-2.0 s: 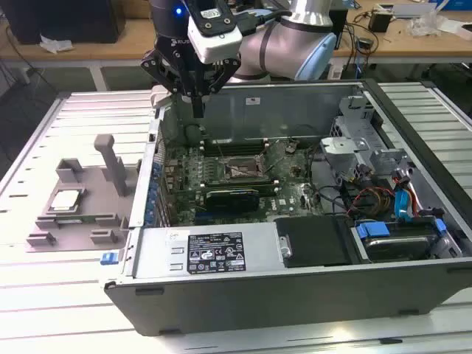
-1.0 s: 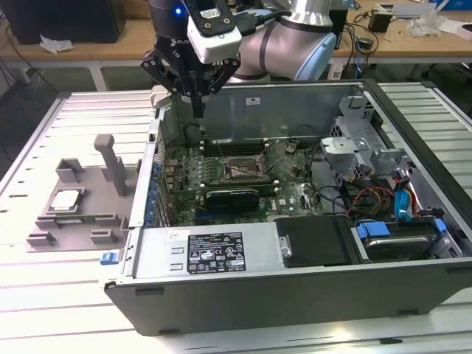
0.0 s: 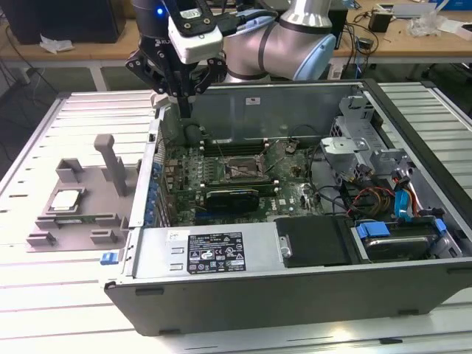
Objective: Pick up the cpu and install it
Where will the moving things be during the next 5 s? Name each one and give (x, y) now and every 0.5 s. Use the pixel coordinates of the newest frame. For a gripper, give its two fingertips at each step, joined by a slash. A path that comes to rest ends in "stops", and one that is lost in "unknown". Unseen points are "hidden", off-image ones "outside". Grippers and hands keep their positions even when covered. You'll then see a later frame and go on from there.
gripper: (186, 115)/(186, 115) (181, 115)/(181, 115) (174, 115)/(174, 115) (169, 115)/(168, 115) (162, 115)/(162, 115) (157, 115)/(157, 115) (153, 115)/(152, 115) (144, 115)/(143, 115) (137, 116)/(137, 116) (129, 116)/(128, 116) (121, 116)/(121, 116)

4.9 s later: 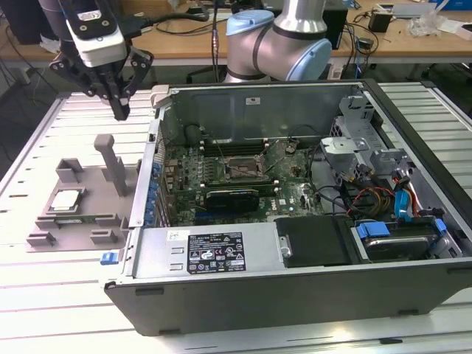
gripper: (123, 116)/(123, 116) (116, 116)/(116, 116) (104, 116)/(104, 116) (98, 118)/(97, 118) (87, 126)/(86, 126) (77, 128)/(77, 128) (70, 132)/(70, 132) (67, 137)/(66, 137) (65, 141)/(65, 141) (59, 144)/(59, 144) (57, 145)/(57, 145)

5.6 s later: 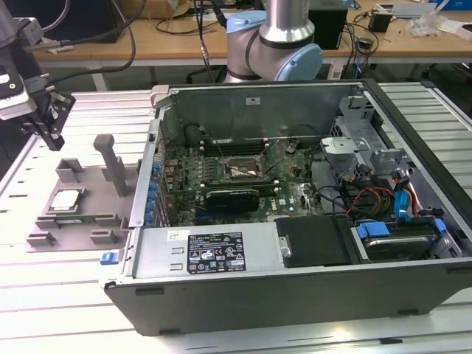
gripper: (57, 145)/(56, 146) (57, 146)/(56, 146) (54, 146)/(54, 146) (52, 150)/(51, 150) (51, 155)/(51, 155) (51, 164)/(51, 164) (51, 170)/(51, 170) (52, 176)/(52, 176) (54, 183)/(54, 183) (57, 188)/(57, 188) (59, 191)/(59, 191)

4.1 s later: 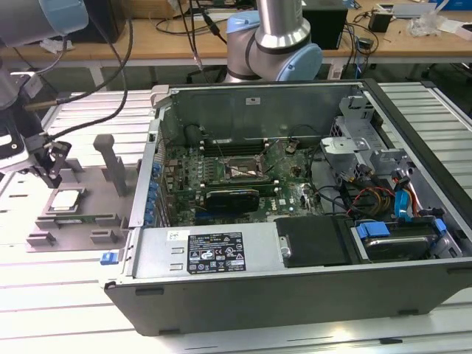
gripper: (55, 184)/(55, 184) (58, 189)/(57, 189) (60, 191)/(59, 191) (60, 191)/(60, 191) (60, 191)/(60, 191) (61, 193)/(61, 193) (62, 194)/(60, 194) (70, 193)/(51, 194) (74, 192)/(47, 194) (76, 195)/(49, 196) (77, 196)/(50, 198)

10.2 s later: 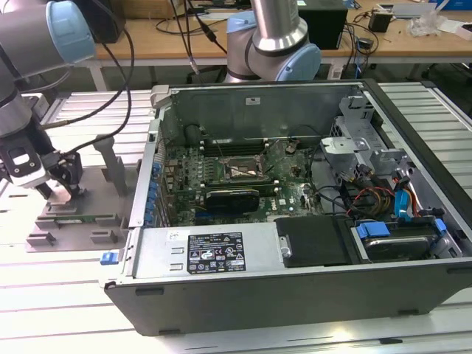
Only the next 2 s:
square silver CPU: (60, 194) (58, 191) (56, 188) (54, 185) (53, 183)
gripper: (73, 193)/(49, 194) (71, 190)/(47, 191) (69, 187)/(45, 188) (67, 184)/(43, 185) (64, 179)/(39, 180)

